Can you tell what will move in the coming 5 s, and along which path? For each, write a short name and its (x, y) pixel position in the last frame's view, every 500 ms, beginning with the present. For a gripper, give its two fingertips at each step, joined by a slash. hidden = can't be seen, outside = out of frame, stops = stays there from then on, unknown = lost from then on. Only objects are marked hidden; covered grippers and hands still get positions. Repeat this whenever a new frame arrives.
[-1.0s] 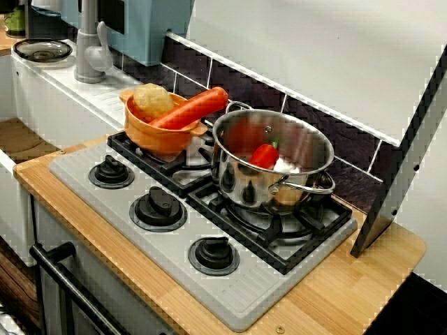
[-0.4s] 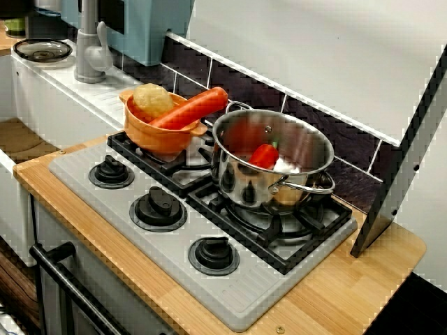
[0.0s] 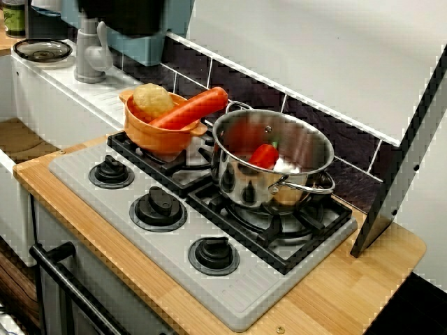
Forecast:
steel pot: (271, 159) (271, 159) (271, 159) (271, 159) (271, 159) (271, 159) (271, 159) (270, 160) (263, 163) (256, 166) (253, 167)
red chili pepper: (262, 161) (262, 161) (262, 161) (262, 161) (262, 161) (262, 161) (262, 161) (261, 161) (259, 165) (255, 168) (251, 170)
black robot gripper: (91, 17)/(134, 35) (189, 56)/(230, 81) (237, 84)/(277, 111) (260, 102)/(295, 130) (249, 119)/(281, 149) (241, 127)/(272, 156) (233, 134)/(263, 163) (225, 141)/(254, 169) (220, 146)/(248, 174) (215, 151)/(242, 178) (212, 153)/(240, 179)

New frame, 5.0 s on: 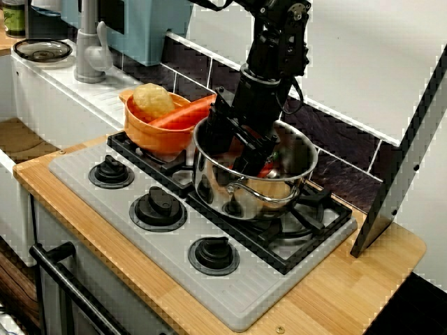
black robot gripper: (212, 153)/(240, 179) (211, 155)/(239, 181) (215, 158)/(239, 180) (221, 158)/(239, 175) (225, 149)/(236, 153) (227, 120)/(242, 124) (219, 101)/(244, 114) (223, 101)/(254, 120) (235, 114)/(269, 135) (236, 127)/(269, 150) (230, 141)/(259, 167)

